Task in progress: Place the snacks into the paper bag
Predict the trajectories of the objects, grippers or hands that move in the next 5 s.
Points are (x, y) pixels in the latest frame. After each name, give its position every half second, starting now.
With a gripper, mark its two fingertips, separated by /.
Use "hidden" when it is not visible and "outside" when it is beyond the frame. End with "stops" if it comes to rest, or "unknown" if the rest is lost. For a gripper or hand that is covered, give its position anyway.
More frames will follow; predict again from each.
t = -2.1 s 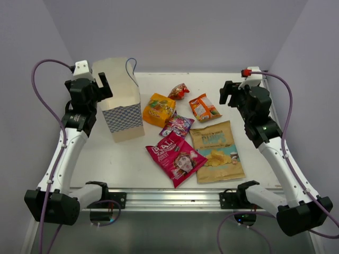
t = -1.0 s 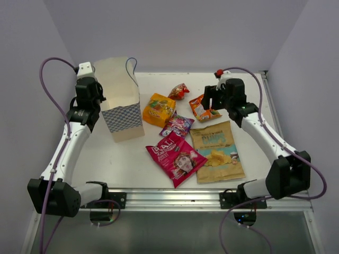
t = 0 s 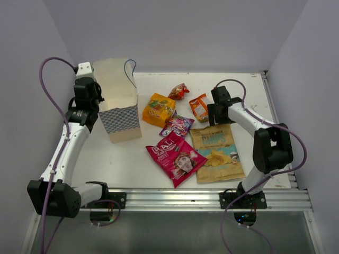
blue checkered paper bag: (118, 99) (117, 99) (117, 99) (118, 99) (121, 100) (123, 105) (124, 109) (125, 113) (125, 114) (123, 115) (120, 117)
tan and teal chips bag: (217, 152) (217, 154) (218, 156) (213, 99) (167, 67) (136, 41) (121, 49) (112, 65) (122, 101) (122, 113) (117, 119)
robot's left gripper: (93, 91)/(93, 91) (92, 91)/(92, 91) (92, 91)/(92, 91) (94, 91)/(94, 91) (99, 92)/(99, 92) (99, 97)/(99, 97) (100, 101)/(100, 101) (100, 104)/(100, 104) (99, 105)/(99, 105) stops
robot's right gripper: (215, 125)/(230, 123) (219, 131)/(234, 131) (222, 131)/(222, 131) (212, 85)/(212, 85) (172, 49)/(172, 49) (150, 12)/(150, 12) (126, 14)/(126, 14) (111, 37)/(111, 37) (119, 78)/(119, 77) (114, 90)/(114, 90) (109, 103)/(120, 91)

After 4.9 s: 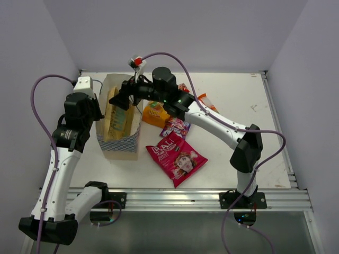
tan and teal chips bag: (118, 119) (115, 121) (115, 121) (115, 120) (114, 120) (114, 120) (114, 120) (114, 120) (114, 121) (114, 124) (111, 126)
large pink crisps bag: (176, 158) (176, 158) (176, 158) (176, 158) (177, 157) (186, 144) (185, 86) (130, 50) (104, 96) (110, 108) (112, 111)
robot's left gripper: (98, 106)/(98, 106) (98, 108)/(98, 108) (93, 110)/(93, 110) (93, 110)/(93, 110) (94, 110)/(94, 110) (92, 111)/(92, 111) (92, 110)/(92, 110) (94, 110)/(94, 110) (96, 110)/(96, 110) (89, 111)/(89, 111) (89, 113)/(89, 113)
robot's right gripper: (109, 102)/(119, 92) (131, 78)/(149, 62) (184, 133)/(201, 124) (183, 146)/(197, 138) (186, 149)/(189, 147) (194, 135)/(194, 135) (198, 77)/(198, 77) (134, 34)/(135, 34) (100, 84)/(100, 84) (121, 103)/(121, 103) (111, 110)/(124, 98)

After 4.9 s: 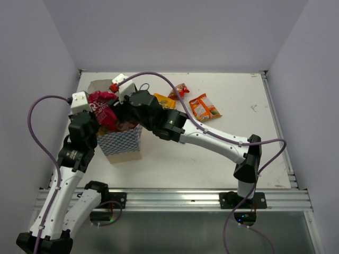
large pink crisps bag: (112, 111) (113, 111) (114, 112) (115, 112) (115, 112) (115, 113) (114, 114) (114, 114) (115, 116) (120, 120) (126, 118)
purple Fox's candy packet: (177, 127) (177, 127) (177, 127) (177, 127) (176, 127) (180, 122) (177, 109) (146, 93) (119, 98) (113, 125) (119, 122)
robot's left gripper: (88, 113)/(88, 113) (89, 113)/(89, 113) (91, 112)/(91, 112) (91, 112)/(91, 112) (91, 112)/(91, 112) (91, 112)/(91, 112) (88, 113)/(88, 113) (89, 113)/(89, 113) (89, 113)/(89, 113) (94, 112)/(94, 112) (95, 111)/(95, 111)
robot's right gripper: (113, 108)/(123, 98) (129, 103)/(146, 88) (174, 107)/(192, 100) (179, 120)/(195, 117) (180, 130)/(192, 128) (182, 128)/(182, 128) (195, 86)/(195, 86) (155, 64)/(155, 64) (126, 102)/(126, 102) (116, 123)/(116, 123) (116, 127)/(129, 109)

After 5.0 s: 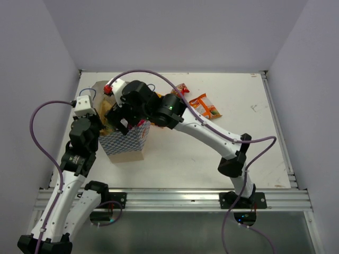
yellow snack pouch: (159, 110) (159, 110) (159, 110) (159, 110) (159, 110) (158, 109) (163, 102) (173, 90) (182, 78) (160, 81) (129, 100)
robot's right gripper: (116, 125)/(130, 107) (178, 83)/(200, 75) (170, 112)/(186, 108) (165, 111)/(180, 110) (166, 109)/(171, 109) (166, 108)/(169, 108) (169, 109)/(169, 109) (184, 95)/(184, 95) (192, 75)/(192, 75) (162, 36)/(162, 36) (126, 89)/(126, 89)

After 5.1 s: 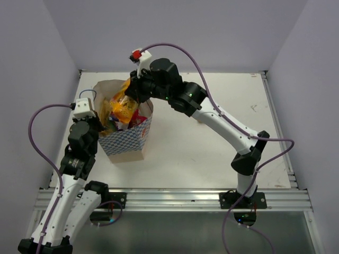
yellow snack pouch: (124, 103) (129, 122) (131, 124) stops
orange and white snack packet: (204, 108) (204, 108) (204, 108) (204, 108) (204, 109) (206, 110) (210, 113) (186, 79) (154, 69) (135, 82) (119, 94)
robot's right gripper: (126, 92)/(126, 92) (109, 103)/(120, 93) (173, 73)/(192, 66) (185, 105)/(200, 102) (187, 110)/(201, 106) (195, 105)/(199, 104) (198, 108)/(198, 108) (190, 61)/(190, 61) (154, 50)/(154, 50) (121, 76)/(121, 76) (113, 89)/(113, 89)

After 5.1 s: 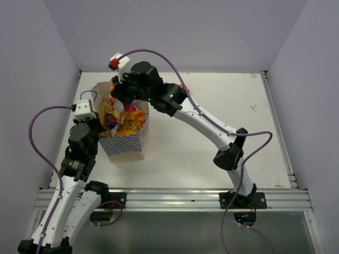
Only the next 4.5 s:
orange and white snack packet: (116, 96) (111, 117) (115, 124) (118, 126) stops
small red snack packet: (178, 93) (178, 93) (178, 93) (178, 93) (177, 93) (176, 92) (180, 79) (178, 46) (132, 65) (109, 97)
robot's right gripper: (112, 95)/(112, 95) (109, 113)/(121, 99) (171, 65)/(191, 58) (166, 96)/(181, 91) (172, 98)/(186, 95) (179, 100)/(180, 100) (183, 93)/(183, 93) (179, 52)/(179, 52) (132, 79)/(132, 79) (114, 105)/(114, 105)

